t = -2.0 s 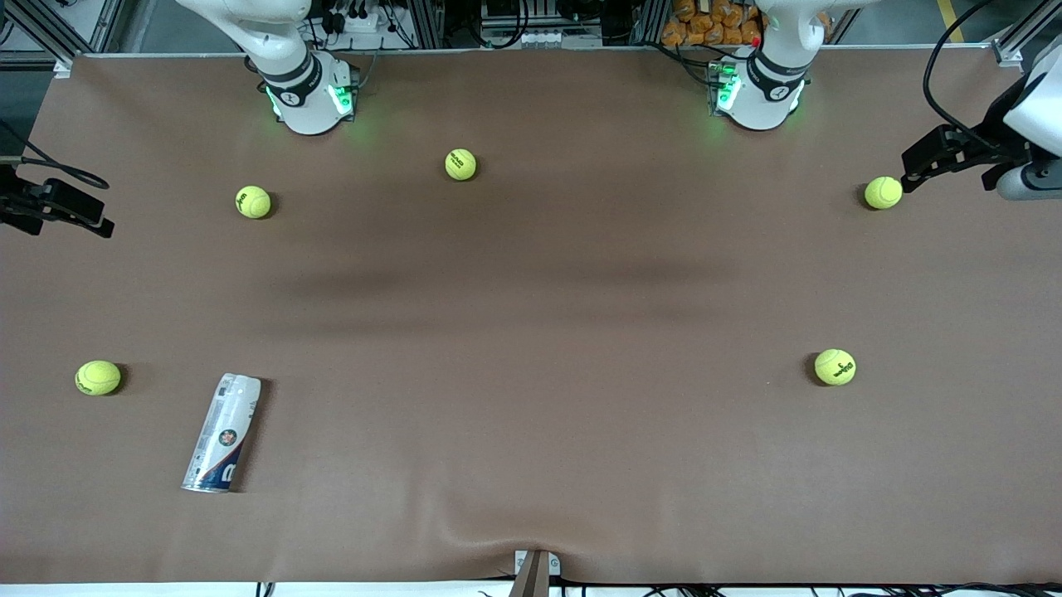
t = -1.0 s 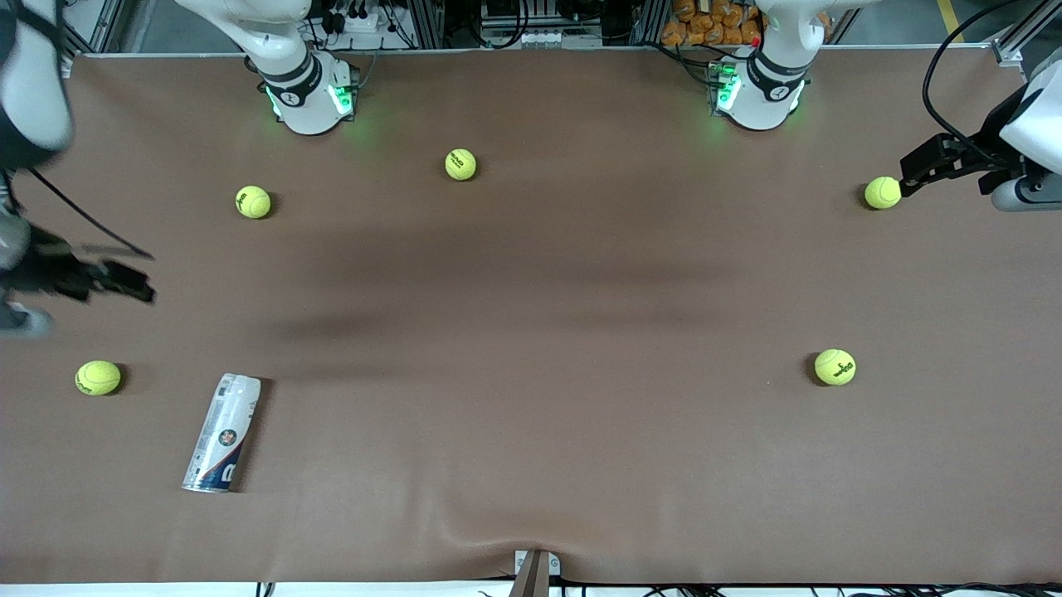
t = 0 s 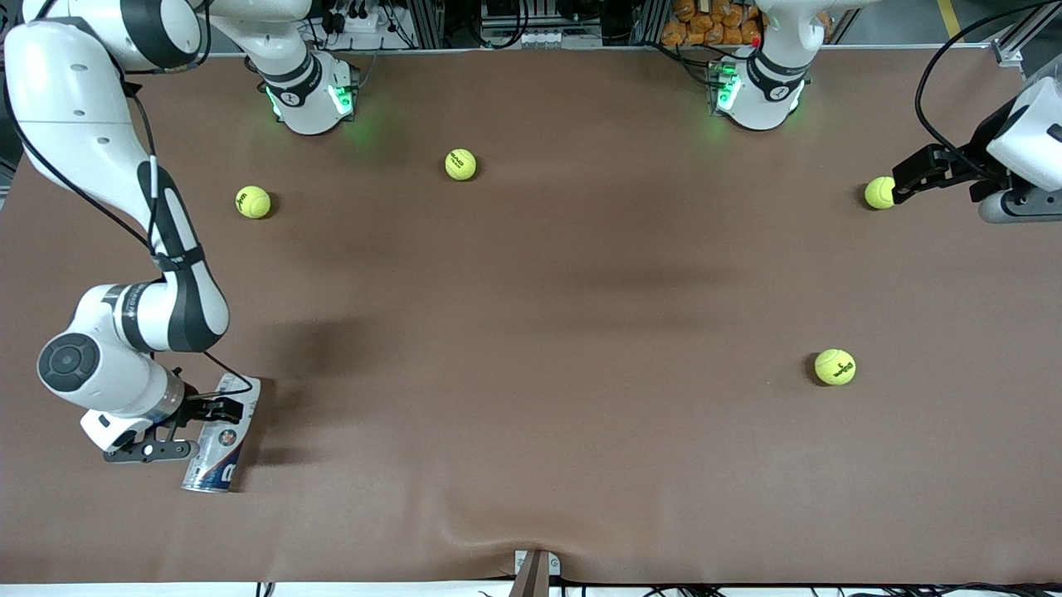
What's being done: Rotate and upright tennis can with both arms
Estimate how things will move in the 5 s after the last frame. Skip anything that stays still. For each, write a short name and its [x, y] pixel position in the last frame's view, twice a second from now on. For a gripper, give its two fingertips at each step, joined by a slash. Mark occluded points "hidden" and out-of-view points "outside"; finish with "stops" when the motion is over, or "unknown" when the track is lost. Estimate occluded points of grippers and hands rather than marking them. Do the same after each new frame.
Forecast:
white and blue tennis can: [222, 433] [218, 433] [216, 433] [216, 435] [221, 448] [273, 456] [377, 444] [506, 380] [555, 340] [569, 333] [579, 325]
robot's left gripper: [898, 198]/[969, 195] [897, 201]/[968, 199] [895, 203]/[966, 201] [893, 204]/[964, 201] [893, 204]/[963, 201] [894, 204]/[964, 201] [895, 207]/[966, 204] [895, 208]/[966, 205] [891, 209]/[960, 206] [832, 244]/[888, 240] [745, 290]/[785, 285]
robot's right gripper: [185, 424]/[235, 421] [195, 436]/[242, 433] [196, 435]/[243, 432] [204, 440]/[239, 438] [212, 457]/[241, 453] [264, 468]/[294, 459] [366, 454]/[394, 437] [504, 389]/[523, 367] [554, 360]/[562, 333] [578, 343]/[577, 315] [580, 341]/[576, 306]

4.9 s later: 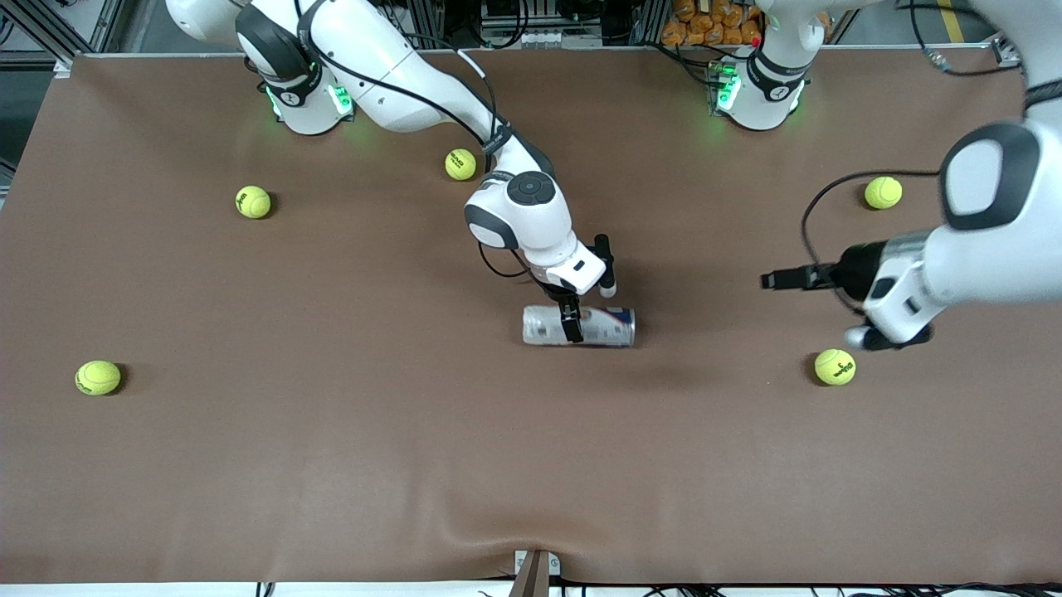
white and blue tennis can: [579, 327] [579, 320] [579, 314] [579, 309] [578, 314] [578, 320] [580, 329] [568, 313] [551, 302] [535, 290] [541, 288]
robot's left gripper: [763, 282]/[806, 278] [689, 315]/[713, 301] [661, 330]/[671, 315] [640, 322]/[645, 313] [626, 319]/[631, 312] [611, 318]/[612, 317] [617, 333]/[617, 333] [593, 319]/[594, 318] [557, 301]/[558, 300] [531, 285]/[532, 284] [525, 283]/[526, 282]
robot's right gripper: [581, 340]/[576, 304] [585, 346]/[582, 310] [520, 383]/[534, 340] [393, 439]/[427, 397] [278, 397]/[330, 362] [128, 346]/[192, 322] [80, 275]/[148, 261] [57, 229]/[126, 223] [42, 203]/[110, 205] [25, 207]/[96, 211] [16, 221]/[87, 225]

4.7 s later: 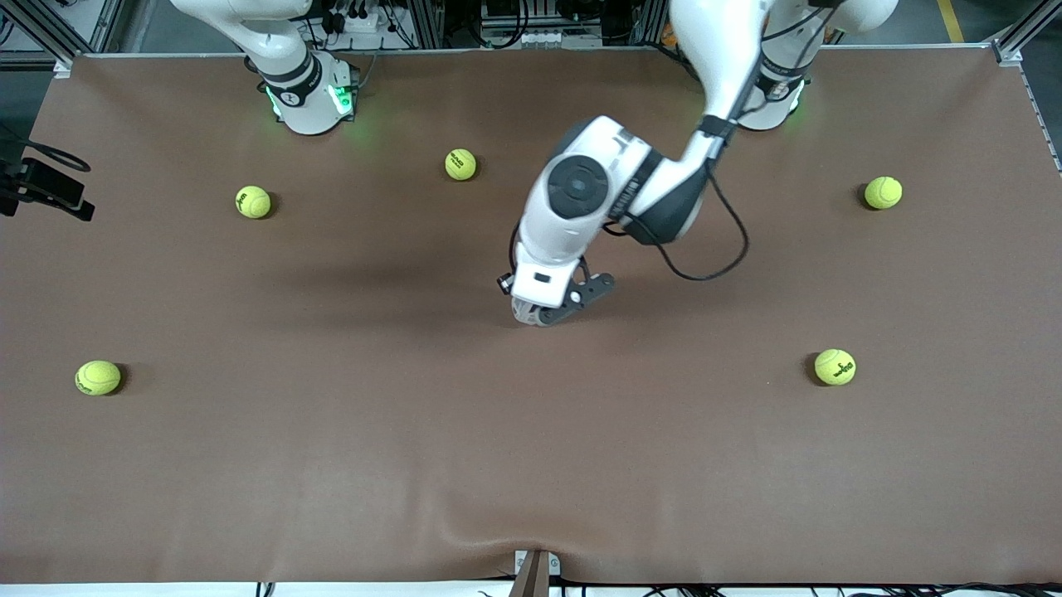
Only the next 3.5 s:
robot's left gripper: [527, 284]/[528, 283] [522, 285]/[532, 281] [528, 293]/[573, 272] [640, 257]/[698, 228] [813, 250]/[878, 223] [964, 206]/[1038, 190] [936, 198]/[1006, 188] [918, 180]/[989, 172]
robot's right gripper: [20, 211]/[91, 216] [27, 229]/[97, 232] [37, 234]/[106, 237] [155, 271]/[220, 263] [206, 271]/[271, 261] outside/[45, 233] outside/[38, 208] outside/[41, 209]

